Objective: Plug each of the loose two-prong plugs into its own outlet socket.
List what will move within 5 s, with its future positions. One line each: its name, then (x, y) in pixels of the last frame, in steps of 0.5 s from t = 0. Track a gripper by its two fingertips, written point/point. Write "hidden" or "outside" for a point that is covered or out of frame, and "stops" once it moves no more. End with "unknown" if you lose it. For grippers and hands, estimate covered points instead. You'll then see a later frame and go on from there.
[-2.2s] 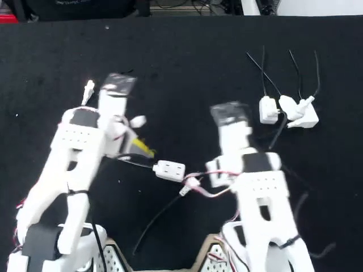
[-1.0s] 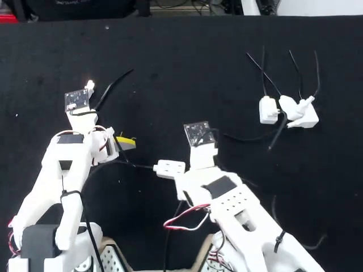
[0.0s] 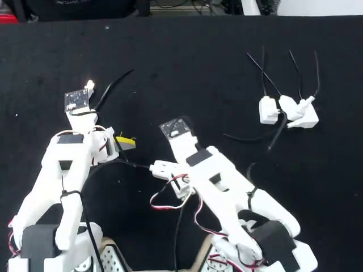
left gripper: (136, 145)/(108, 148) (136, 145)/(108, 148) (135, 145)/(108, 148) (136, 145)/(108, 148) (132, 144)/(104, 149) (126, 142)/(98, 150) stops
right gripper: (183, 193)/(191, 189) (208, 153)/(214, 148) (215, 160)/(219, 153) (216, 174)/(221, 167) (218, 175)/(224, 169) (218, 176)/(225, 171) (211, 184)/(217, 179) (211, 186)/(217, 181) (213, 187)/(219, 182) (210, 185)/(217, 180) (206, 181)/(213, 176)

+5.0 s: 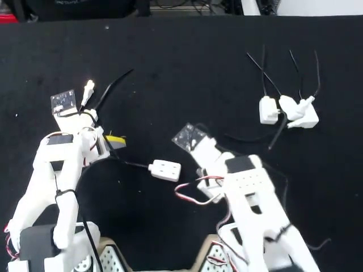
white outlet socket with black cord: (165, 170) hidden hidden hidden hidden hidden hidden hidden (165, 170) (164, 166) (163, 162)
white two-prong plug with black cord: hidden hidden hidden hidden hidden (144, 162) (147, 162) (153, 167) hidden hidden hidden
left gripper: (126, 143)/(98, 151) (130, 145)/(102, 150) (135, 147)/(105, 148) (139, 149)/(109, 146) (140, 148)/(110, 144) (142, 148)/(111, 141) (144, 146)/(111, 141) (139, 139)/(103, 140) (119, 136)/(100, 143) (118, 148)/(106, 153) (122, 163)/(113, 166)
right gripper: (206, 181)/(213, 176) (190, 178)/(196, 173) (173, 175)/(179, 170) (157, 173)/(162, 167) (154, 171)/(159, 164) (152, 169)/(156, 162) (152, 168)/(156, 161) (156, 173)/(161, 166) (167, 179)/(172, 173) (175, 178)/(180, 172) (182, 175)/(188, 169)

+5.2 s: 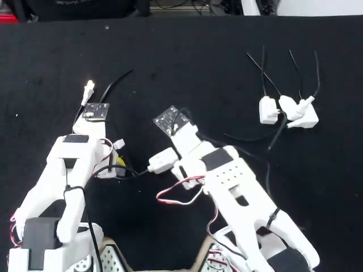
white outlet socket with black cord: (163, 160) (164, 172) (164, 177) (165, 177) (165, 176) (166, 176) (166, 176) hidden hidden hidden hidden
white two-prong plug with black cord: hidden hidden hidden (177, 168) (179, 166) hidden hidden (143, 153) (147, 154) (148, 155) (148, 174)
left gripper: (124, 169)/(116, 171) (116, 174)/(108, 175) (111, 175)/(103, 176) (110, 174)/(102, 175) (110, 174)/(102, 175) (111, 174)/(103, 175) (107, 153)/(97, 157) (115, 129)/(101, 136) (136, 133)/(119, 135) (141, 135)/(124, 136) (125, 138)/(110, 140)
right gripper: (184, 174)/(191, 168) (182, 170)/(188, 164) (177, 169)/(183, 164) (174, 171)/(181, 166) (176, 169)/(183, 165) (183, 156)/(190, 151) (162, 167)/(168, 161) (152, 164)/(157, 158) (153, 163)/(158, 157) (154, 163)/(159, 157) (153, 182)/(157, 175)

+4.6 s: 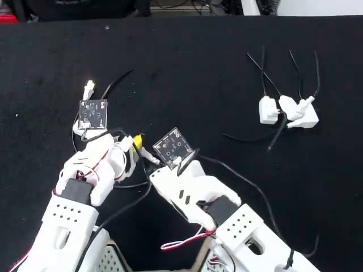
white two-prong plug with black cord: (148, 155) (148, 179) (148, 204) hidden hidden (196, 154) (197, 157) (198, 159) (197, 160) (195, 162) hidden
left gripper: (141, 135)/(124, 136) (121, 138)/(107, 141) (100, 142)/(90, 145) (66, 145)/(59, 149) (58, 147)/(51, 151) (58, 147)/(51, 151) (60, 148)/(53, 152) (63, 148)/(56, 153) stops
right gripper: (154, 163)/(159, 158) (152, 186)/(156, 179) (151, 209)/(154, 201) (157, 221)/(160, 213) (153, 220)/(156, 212) (181, 181)/(187, 175) (195, 162)/(202, 157) (193, 161)/(201, 156) (191, 162)/(201, 156) (193, 162)/(203, 156) (199, 161)/(209, 155)

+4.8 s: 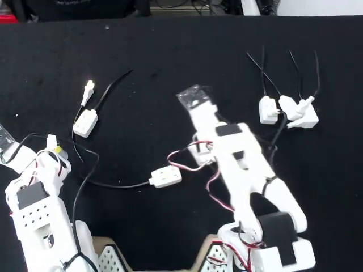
white two-prong plug with black cord: hidden hidden hidden hidden hidden hidden hidden hidden hidden (200, 153) (157, 166)
left gripper: (63, 148)/(56, 153) (63, 148)/(56, 153) (63, 148)/(56, 153) (63, 148)/(56, 153) (64, 148)/(57, 153) (64, 148)/(57, 153) (64, 148)/(57, 153) (64, 148)/(57, 153) (64, 148)/(57, 153) (75, 146)/(67, 150) (107, 145)/(97, 147)
right gripper: (199, 160)/(209, 155) (200, 161)/(209, 156) (198, 163)/(208, 157) (196, 164)/(205, 158) (198, 164)/(207, 158) (203, 162)/(211, 156) (208, 160)/(215, 155) (212, 158)/(218, 153) (212, 163)/(219, 158) (203, 160)/(209, 155) (159, 172)/(164, 165)

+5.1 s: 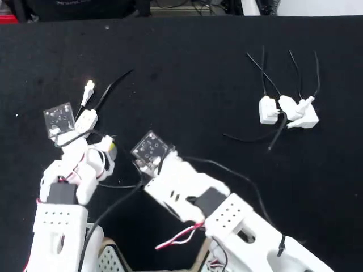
white two-prong plug with black cord: (146, 169) hidden hidden (141, 169) (164, 167) (170, 170) (175, 169) (179, 167) (178, 166) (179, 167) (175, 169)
left gripper: (115, 144)/(104, 147) (119, 139)/(103, 141) (120, 142)/(104, 143) (115, 144)/(101, 146) (90, 145)/(82, 149) (80, 152)/(74, 155) (77, 157)/(71, 160) stops
right gripper: (149, 175)/(154, 168) (141, 176)/(146, 169) (140, 175)/(145, 169) (143, 175)/(148, 168) (164, 173)/(170, 166) (168, 173)/(175, 168) (172, 171)/(179, 166) (175, 169)/(182, 164) (175, 169)/(182, 163) (176, 169)/(183, 164) (172, 171)/(179, 166)

